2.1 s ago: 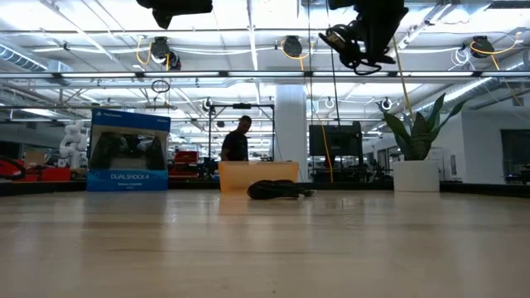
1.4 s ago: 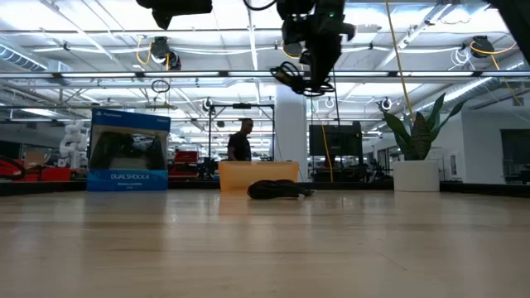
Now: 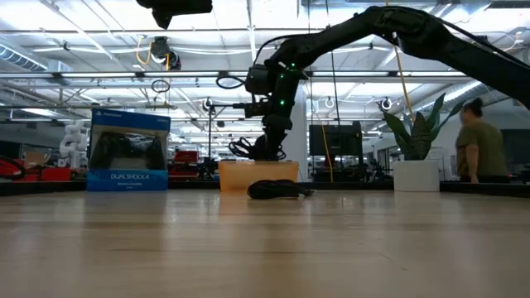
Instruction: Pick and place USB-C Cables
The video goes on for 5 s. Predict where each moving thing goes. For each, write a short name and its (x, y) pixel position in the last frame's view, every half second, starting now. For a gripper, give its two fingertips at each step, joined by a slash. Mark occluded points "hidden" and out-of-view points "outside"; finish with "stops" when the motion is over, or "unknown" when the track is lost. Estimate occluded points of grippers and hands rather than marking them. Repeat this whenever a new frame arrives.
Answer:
thin black coiled cable: (257, 151) (258, 164) (258, 176) stops
robot's left gripper: (212, 7)/(211, 3) (212, 7)/(211, 3) (212, 7)/(211, 3) (212, 7)/(212, 3) (218, 2)/outside (270, 12)/(270, 9) (286, 73)/(287, 72) (281, 82)/(284, 79) (266, 60)/(266, 56) (267, 71)/(267, 67) (278, 114)/(279, 113)
robot's right gripper: (268, 167)/(268, 167) (271, 181)/(270, 181) (271, 173)/(271, 172) (283, 116)/(284, 119) (338, 85)/(336, 91) (387, 139)/(382, 143) (392, 152)/(386, 154) (392, 152)/(386, 154) (393, 153)/(387, 155) (393, 153)/(387, 155) (399, 158)/(393, 160)

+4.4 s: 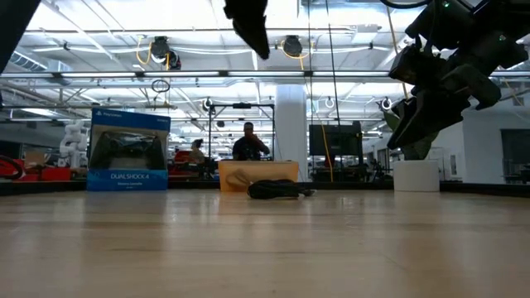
thick black coiled cable: (279, 190) (279, 190) (279, 190) (279, 190) (279, 190) (276, 187) (273, 166) (273, 113) (265, 63) (247, 32) (232, 7)
robot's left gripper: (266, 58)/(266, 54) (274, 108)/(274, 107) (283, 139)/(286, 140) (278, 174)/(281, 176) (277, 192)/(280, 194) (276, 194)/(279, 196) (271, 178)/(272, 179) (269, 106)/(269, 105) (258, 63)/(258, 62) (239, 29)/(238, 27) outside
robot's right gripper: (393, 153)/(387, 155) (397, 157)/(391, 159) (407, 164)/(400, 166) stops

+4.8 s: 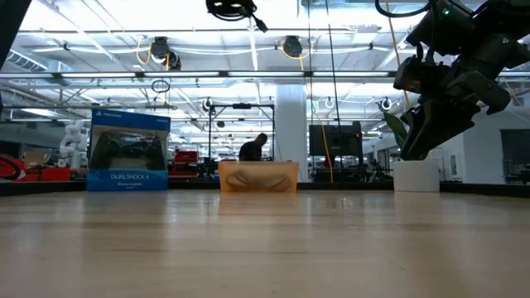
thick black coiled cable: (234, 9) (228, 5) (222, 19) (217, 33) (234, 61) (257, 123) (263, 154) (267, 157) (267, 164) (267, 170) (267, 170)
robot's left gripper: (227, 4)/(226, 2) outside (213, 27)/(213, 26) (210, 39)/(210, 38) (234, 58)/(234, 57) (258, 121)/(258, 121) (266, 153)/(266, 152) (270, 157)/(271, 157) (261, 151)/(264, 149) (260, 44)/(260, 39) outside
robot's right gripper: (406, 164)/(400, 166) (406, 164)/(400, 166) (406, 164)/(400, 166) (406, 164)/(400, 166) (406, 164)/(400, 166) (406, 164)/(400, 166) (408, 166)/(402, 168) (414, 174)/(408, 175) (412, 172)/(406, 174) (379, 141)/(372, 141) (360, 101)/(355, 104)

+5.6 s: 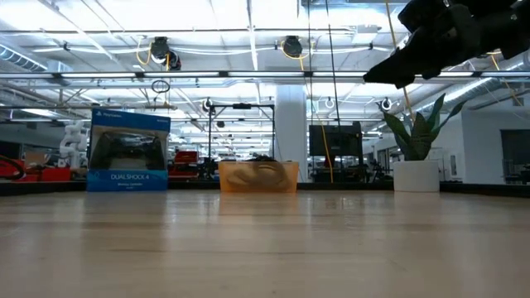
robot's left gripper: outside outside (179, 34)/(179, 33) (173, 59)/(172, 59) (155, 76)/(155, 75) (141, 81)/(141, 80) (140, 81)/(140, 80) (140, 80)/(140, 80) (140, 82)/(140, 82) (137, 82)/(137, 82) (123, 75)/(123, 75)
robot's right gripper: (368, 79)/(363, 85) (366, 64)/(365, 65) (367, 68)/(367, 68) (379, 99)/(379, 99) (388, 102)/(388, 102) (393, 90)/(393, 90) (404, 83)/(404, 83) (405, 87)/(405, 87) (413, 85)/(413, 85) (412, 75)/(412, 75) (412, 74)/(412, 74)

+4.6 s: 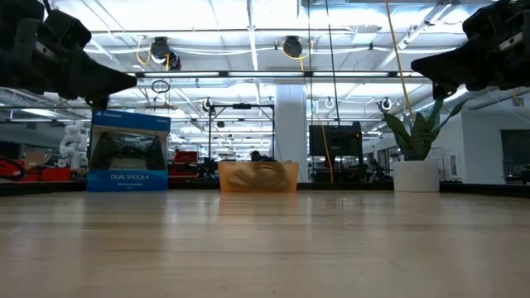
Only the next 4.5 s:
robot's left gripper: (136, 80)/(135, 80) (120, 72)/(120, 72) (104, 48)/(104, 48) (116, 65)/(115, 65) (116, 61)/(116, 60) stops

